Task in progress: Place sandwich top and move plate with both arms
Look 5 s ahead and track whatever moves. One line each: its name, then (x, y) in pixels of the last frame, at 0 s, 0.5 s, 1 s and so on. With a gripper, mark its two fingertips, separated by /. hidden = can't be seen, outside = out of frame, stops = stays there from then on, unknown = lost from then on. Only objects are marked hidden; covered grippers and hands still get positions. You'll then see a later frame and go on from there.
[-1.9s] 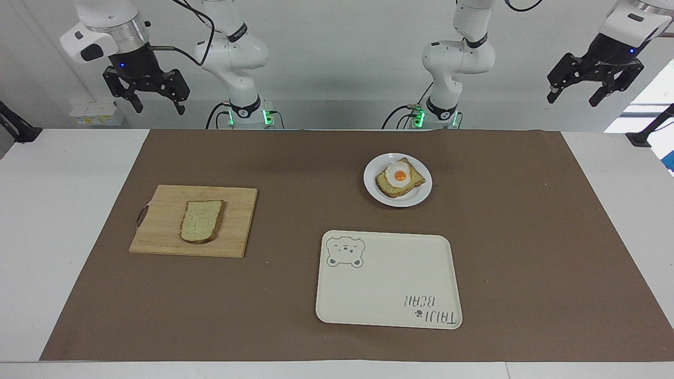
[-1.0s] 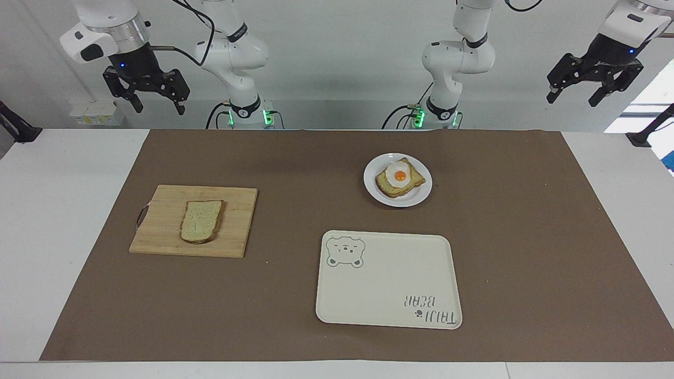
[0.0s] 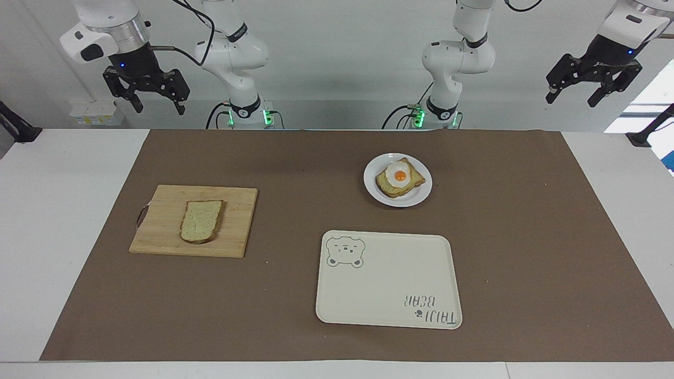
robot's right gripper: (141, 110)/(181, 112) (141, 110)/(181, 112) (142, 110)/(181, 112) (142, 110)/(181, 112) (142, 110)/(181, 112) (142, 110)/(181, 112) (142, 110)/(181, 112) (141, 110)/(180, 112) (141, 110)/(180, 112) (138, 114)/(177, 117) (147, 137)/(184, 139)

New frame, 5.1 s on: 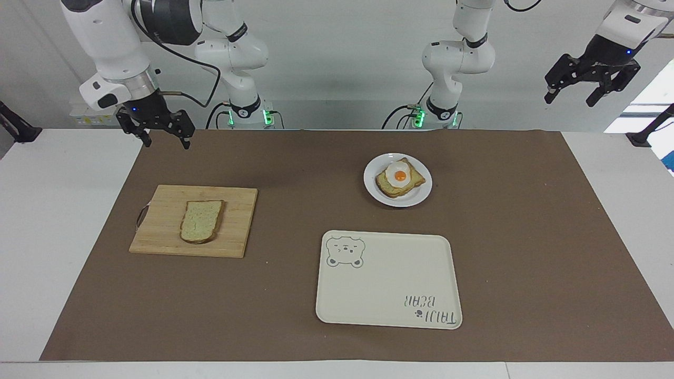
robot's right gripper: (149, 142)/(185, 144) (153, 170)/(188, 171) (152, 203)/(184, 203) (163, 219)/(194, 217) (169, 223)/(197, 217) (171, 224)/(198, 218) (180, 224)/(194, 221) (185, 224)/(189, 223) (186, 224)/(188, 223) (187, 223)/(189, 222) (186, 209)/(188, 208)

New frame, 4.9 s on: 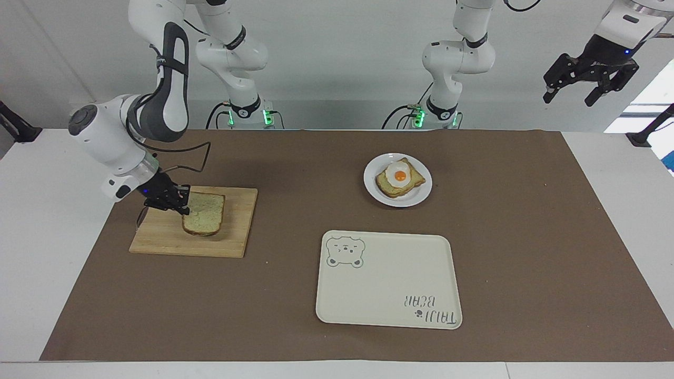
plain bread slice: (203, 214) (208, 196) (219, 176) (229, 175) (243, 173) (293, 167) (322, 163) (333, 160) (363, 163) (392, 166) (400, 168)
robot's right gripper: (185, 213)/(187, 212) (189, 196)/(191, 195) (201, 176)/(203, 175) (211, 174)/(213, 174) (247, 170)/(249, 170) (284, 167)/(286, 166) (304, 164)/(306, 164) (337, 163)/(339, 162) (351, 160)/(352, 159) (378, 167)/(380, 167) (387, 170)/(389, 170)

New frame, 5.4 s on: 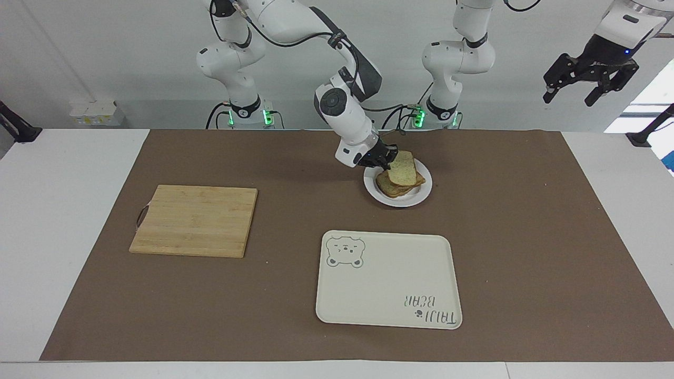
robot's left gripper: (549, 100)/(588, 102) (549, 100)/(588, 102) (531, 99)/(571, 104) (535, 99)/(574, 103) (532, 100)/(571, 105) (500, 133)/(531, 139) (478, 149)/(503, 155) (458, 164)/(479, 168) (429, 171)/(445, 174) (419, 169)/(431, 173) (418, 168)/(427, 171)
robot's right gripper: (386, 175)/(387, 174) (373, 180)/(391, 175) (349, 195)/(375, 188) (322, 201)/(351, 195) (288, 190)/(320, 186) (248, 170)/(282, 169) (209, 152)/(245, 152) (181, 139)/(219, 141) (154, 124)/(194, 124) (150, 121)/(190, 120) (144, 121)/(184, 119)

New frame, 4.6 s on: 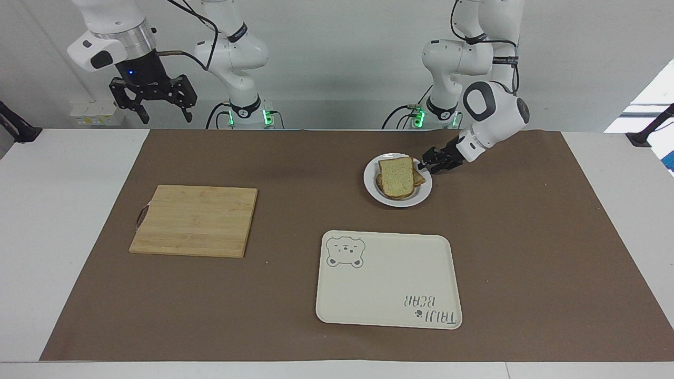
plain bread slice: (396, 177) (396, 177) (392, 176) (405, 183) (421, 202) (430, 234) (411, 259) (389, 268) (378, 271) (373, 273) (373, 273)
round white plate: (398, 180) (398, 180) (394, 179) (409, 186) (425, 205) (434, 237) (416, 262) (394, 272) (383, 274) (377, 274) (377, 274)
toast with fried egg: (400, 178) (400, 178) (397, 178) (411, 184) (427, 202) (436, 234) (417, 259) (395, 268) (384, 270) (378, 271) (378, 271)
robot's left gripper: (419, 168)/(431, 172) (418, 168)/(426, 171) (419, 169)/(420, 169) (435, 168)/(435, 168) (451, 184)/(451, 185) (461, 215)/(461, 216) (441, 239)/(441, 239) (422, 249)/(423, 249) (399, 244)/(410, 247) (402, 235)/(425, 244) (433, 216)/(461, 229)

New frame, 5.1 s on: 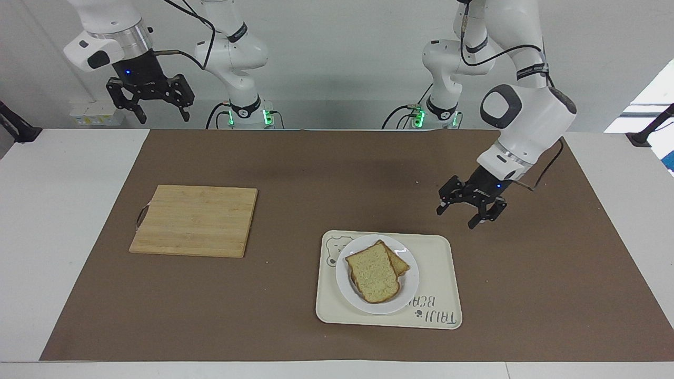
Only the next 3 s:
robot's left gripper: (441, 214)/(470, 226) (503, 179)/(541, 190) (542, 136)/(582, 144) (547, 116)/(588, 123) (547, 111)/(587, 118) (552, 106)/(591, 114) (542, 105)/(581, 112)

